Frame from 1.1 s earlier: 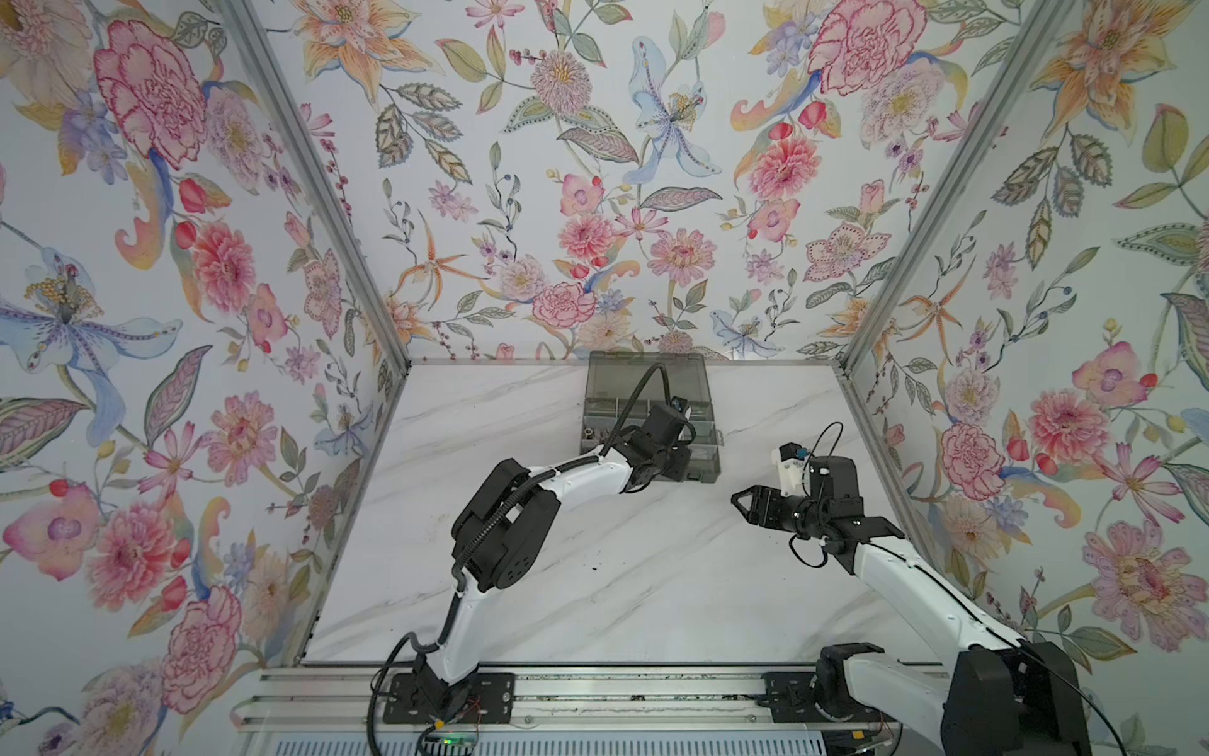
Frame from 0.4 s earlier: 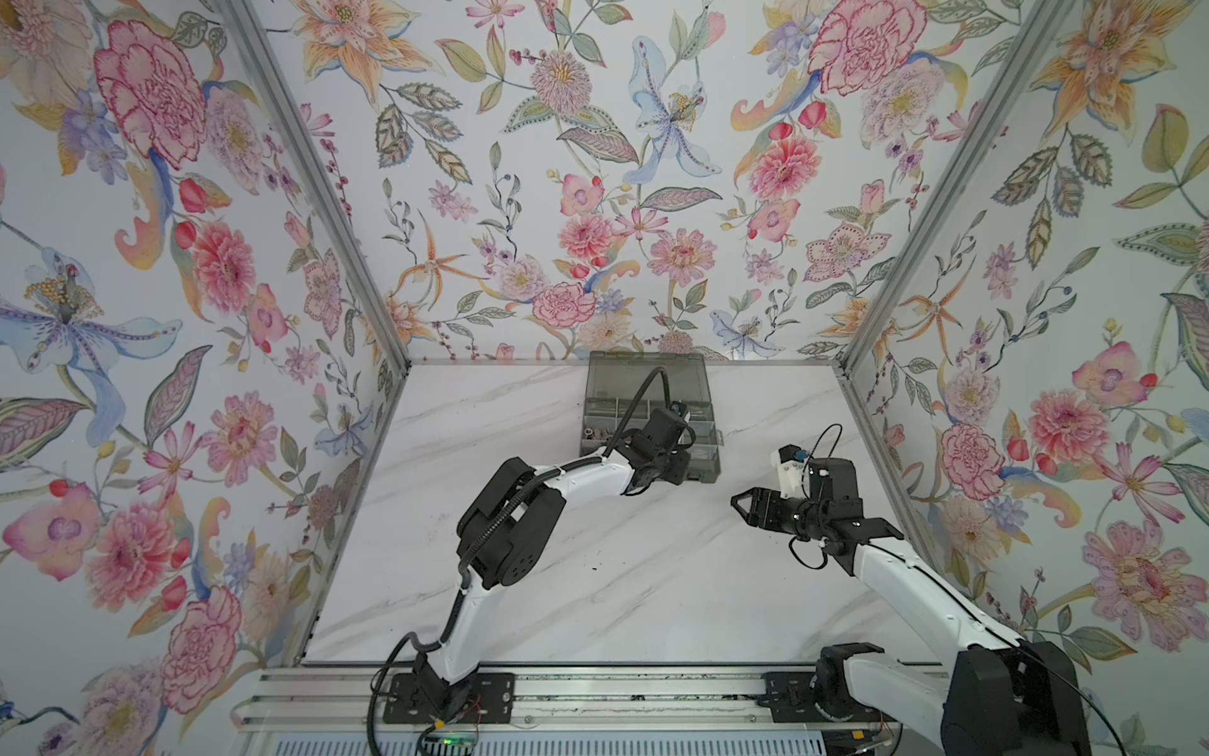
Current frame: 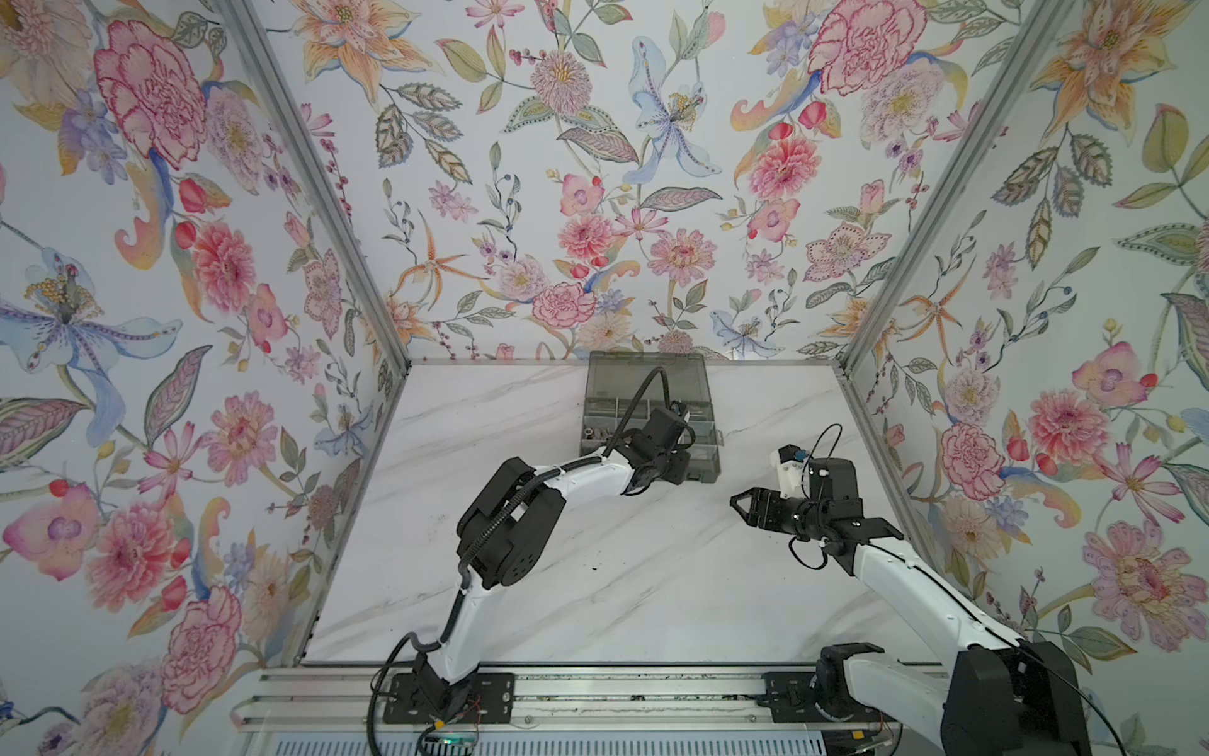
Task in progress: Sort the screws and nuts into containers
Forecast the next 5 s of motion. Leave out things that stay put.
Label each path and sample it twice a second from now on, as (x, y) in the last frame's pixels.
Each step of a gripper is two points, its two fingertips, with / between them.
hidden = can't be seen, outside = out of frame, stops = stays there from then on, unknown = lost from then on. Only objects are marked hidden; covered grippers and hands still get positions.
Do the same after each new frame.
left gripper: (680, 454)/(688, 463) (680, 453)/(688, 463) (678, 452)/(688, 460) (665, 452)/(676, 461) (624, 453)/(643, 461) (536, 444)/(565, 447) (471, 445)/(519, 451) (446, 451)/(502, 452) (437, 457)/(491, 457) stops
right gripper: (729, 501)/(733, 497) (729, 501)/(733, 497) (731, 501)/(733, 497) (731, 501)/(735, 495) (733, 494)/(737, 489) (744, 478)/(754, 472) (756, 463)/(782, 464) (771, 464)/(814, 465) (771, 462)/(826, 463) stops

